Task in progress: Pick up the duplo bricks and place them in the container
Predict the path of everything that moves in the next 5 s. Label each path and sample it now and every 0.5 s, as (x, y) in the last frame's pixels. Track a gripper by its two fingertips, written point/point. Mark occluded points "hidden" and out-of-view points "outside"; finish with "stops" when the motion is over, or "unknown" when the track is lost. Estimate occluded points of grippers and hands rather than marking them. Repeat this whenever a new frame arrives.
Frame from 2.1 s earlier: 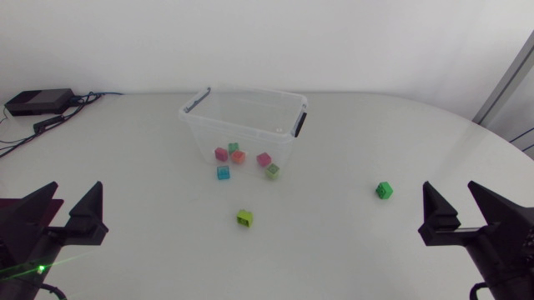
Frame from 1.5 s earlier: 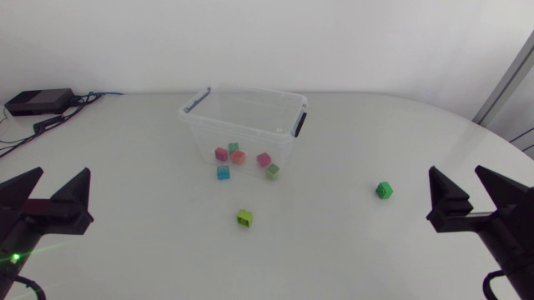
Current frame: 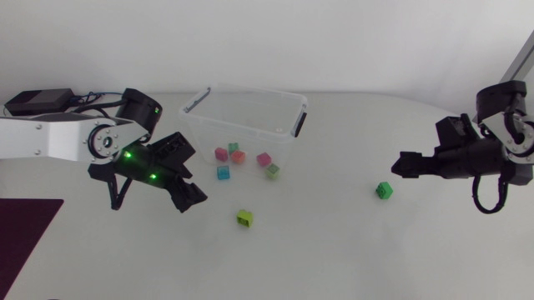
lime green duplo brick: (244, 218) (244, 218) (244, 218) (246, 219) (250, 220) (253, 216) (244, 190) (235, 145) (229, 101) (226, 122) (223, 143)
green duplo brick: (384, 190) (384, 190) (386, 190) (391, 189) (393, 185) (379, 179) (368, 170) (353, 154) (343, 142) (339, 135) (322, 135)
robot's left gripper: (191, 180)/(207, 204) (212, 190)/(219, 216) (224, 197)/(226, 223) (240, 211)/(235, 238) (249, 221)/(246, 235) (252, 220)/(249, 232) (244, 194)/(242, 208) (232, 144)/(234, 157) (225, 102)/(231, 112) (220, 89)/(233, 106) (200, 72)/(223, 91)
robot's right gripper: (387, 174)/(419, 175) (374, 193)/(403, 189) (377, 194)/(391, 192) (383, 195)/(391, 193) (383, 188)/(392, 186) (372, 184)/(381, 182) (366, 182)/(374, 179) (344, 151)/(353, 148) (335, 146)/(344, 143) (335, 143)/(344, 140) (317, 119)/(326, 116)

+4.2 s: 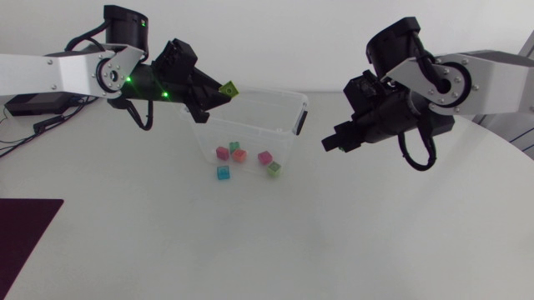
lime green duplo brick: (229, 91) (224, 143) stops
green duplo brick: (343, 142) (337, 130) (313, 139) (288, 148) (264, 155) stops
blue duplo brick: (223, 172) (223, 172) (223, 172) (223, 172) (223, 172) (223, 172) hidden hidden hidden (210, 137) (213, 115)
pink duplo brick: (264, 157) (264, 157) (258, 155) (252, 152) (245, 148) stops
robot's left gripper: (225, 93)/(231, 103) (216, 83)/(234, 102) (185, 66)/(211, 86) (179, 116)/(203, 137) (190, 149)/(213, 165) (202, 157)/(224, 170) (213, 165)/(235, 178) (217, 169)/(231, 177) (214, 167)/(225, 173) (203, 133)/(216, 140) (207, 112)/(221, 119)
robot's right gripper: (336, 147)/(344, 143) (331, 134)/(339, 131) (307, 109)/(316, 105) (272, 106)/(281, 101) (264, 111)/(290, 96) (313, 120)/(345, 105) (362, 153)/(396, 139) (378, 176)/(414, 162) (416, 183)/(459, 172) (424, 189)/(471, 179) (424, 196)/(474, 186)

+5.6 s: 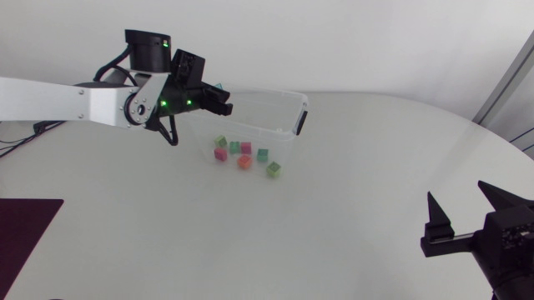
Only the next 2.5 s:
blue duplo brick: (217, 90) (222, 133) (224, 151) stops
robot's left gripper: (216, 92)/(230, 98) (211, 86)/(238, 98) (164, 68)/(200, 80) (97, 58)/(145, 70) (47, 84)/(104, 95) (37, 130)/(94, 138)
robot's right gripper: (421, 198)/(474, 186) (421, 198)/(474, 186) (421, 198)/(474, 186) (424, 194)/(478, 183) (436, 180)/(493, 175) (430, 180)/(485, 176)

